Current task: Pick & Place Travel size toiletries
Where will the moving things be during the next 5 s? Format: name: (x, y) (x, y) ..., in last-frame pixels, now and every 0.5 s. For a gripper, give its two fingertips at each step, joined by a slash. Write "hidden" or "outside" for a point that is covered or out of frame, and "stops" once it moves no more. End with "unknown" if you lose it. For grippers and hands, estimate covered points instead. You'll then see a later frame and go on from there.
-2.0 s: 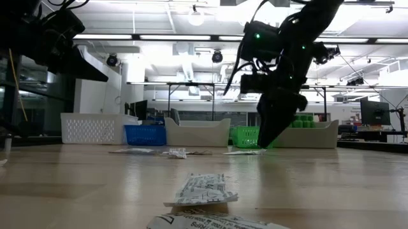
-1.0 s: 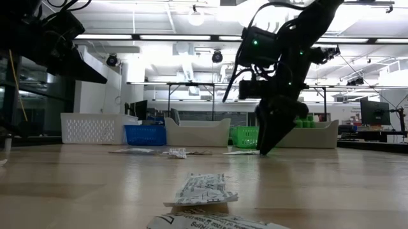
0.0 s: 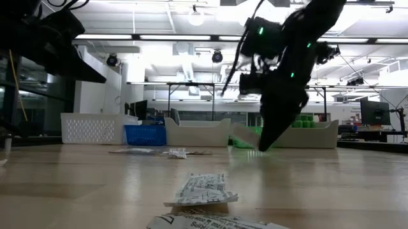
white flat sachet: (246, 136) (221, 91) (197, 46) (191, 41) (191, 46) (185, 55) (170, 71) (158, 84) hidden hidden hidden
robot's left gripper: (105, 80)/(105, 80) (141, 57)/(138, 49) (187, 42)/(186, 30) (202, 38)/(202, 28) (200, 43)/(200, 43) (198, 52)/(198, 52) (186, 71)/(186, 71) (161, 80)/(161, 80) (136, 94)/(136, 94) (112, 100)/(114, 101) (107, 96)/(114, 97)
robot's right gripper: (262, 151)/(262, 151) (209, 94)/(209, 94) (191, 56)/(191, 56) (193, 62)/(193, 62) (194, 65)/(194, 65) (209, 64)/(210, 71) (245, 66)/(251, 77) stops

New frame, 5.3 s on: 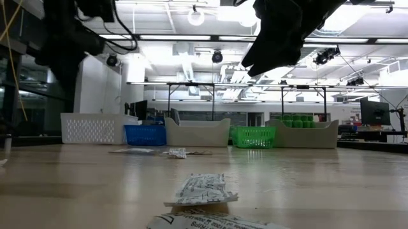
small pale sachet: hidden hidden hidden hidden hidden hidden hidden hidden hidden (97, 68) (108, 82)
robot's left gripper: (67, 89)/(72, 89) (24, 79)/(29, 77) outside outside outside outside outside outside outside (66, 78)/(66, 78) (114, 85)/(114, 85)
robot's right gripper: (243, 66)/(249, 75) (243, 64)/(248, 74) (241, 63)/(247, 73) (241, 62)/(247, 73) (244, 58)/(249, 69) stops

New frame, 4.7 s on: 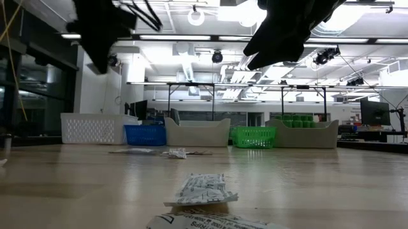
small pale sachet: (97, 68) (116, 91) (119, 104) hidden hidden hidden hidden hidden hidden hidden hidden
white printed sachet: (1, 163) (1, 163) (1, 163) (1, 163) (1, 163) (1, 163) (1, 163) (1, 163) (2, 163) (16, 165) (19, 162)
robot's left gripper: (103, 73)/(103, 73) (120, 94)/(120, 94) (118, 106)/(120, 106) (117, 104)/(122, 105) (119, 81)/(124, 81) (109, 92)/(112, 90) (29, 91)/(16, 85) outside outside (11, 203)/outside outside

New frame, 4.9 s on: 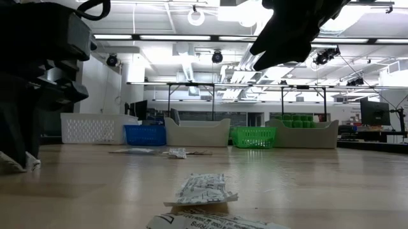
white printed sachet: (18, 162) (20, 161) (115, 92) (112, 100) hidden hidden hidden hidden hidden hidden hidden
white perforated basket: (99, 129) (99, 129) (99, 129) (99, 129) (99, 129) (98, 127) (87, 122) (92, 127) stops
robot's left gripper: (1, 211)/outside (23, 170)/(22, 170) (118, 89)/(118, 89) (113, 89)/(113, 89) (104, 107)/(107, 109) (106, 109)/(113, 113) (126, 113)/(129, 117) (120, 106)/(124, 110) (121, 103)/(122, 101) (130, 92)/(130, 89) (131, 102)/(137, 98)
robot's right gripper: (252, 54)/(255, 69) (252, 53)/(256, 68) (251, 51)/(254, 66) (251, 51)/(253, 66) (251, 52)/(253, 66) (255, 57)/(259, 71) (257, 60)/(261, 74) stops

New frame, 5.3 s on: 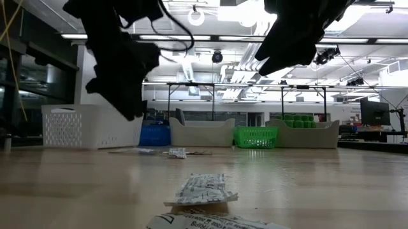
white perforated basket: (92, 127) (92, 127) (92, 127) (88, 127) (84, 127) stops
robot's left gripper: (131, 120)/(139, 117) (133, 136)/(140, 136) (108, 135)/(114, 138) (89, 121)/(95, 127) (72, 109)/(79, 116) (120, 119)/(129, 120) (130, 132)/(140, 132) (133, 141)/(150, 142) (123, 151)/(144, 154) (118, 162)/(132, 165) (119, 163)/(121, 164)

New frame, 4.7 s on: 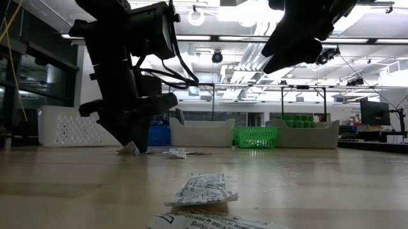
white flat sachet: (133, 149) (127, 149) (111, 123) (94, 97) hidden hidden hidden hidden hidden hidden hidden
robot's left gripper: (118, 163)/(128, 166) (121, 157)/(121, 157) (118, 97)/(118, 97) (97, 95)/(97, 95) (92, 103)/(95, 106) (89, 100)/(97, 108) (99, 98)/(106, 106) (138, 100)/(140, 105) (137, 91)/(139, 96) stops
robot's right gripper: (264, 56)/(266, 72) (264, 56)/(266, 72) (263, 56)/(266, 72) (262, 55)/(265, 71) (263, 57)/(266, 72) (263, 57)/(266, 72) (263, 57)/(266, 72) (265, 57)/(268, 73) (260, 28)/(249, 51) (234, 120)/(220, 124) (198, 187)/(200, 166)

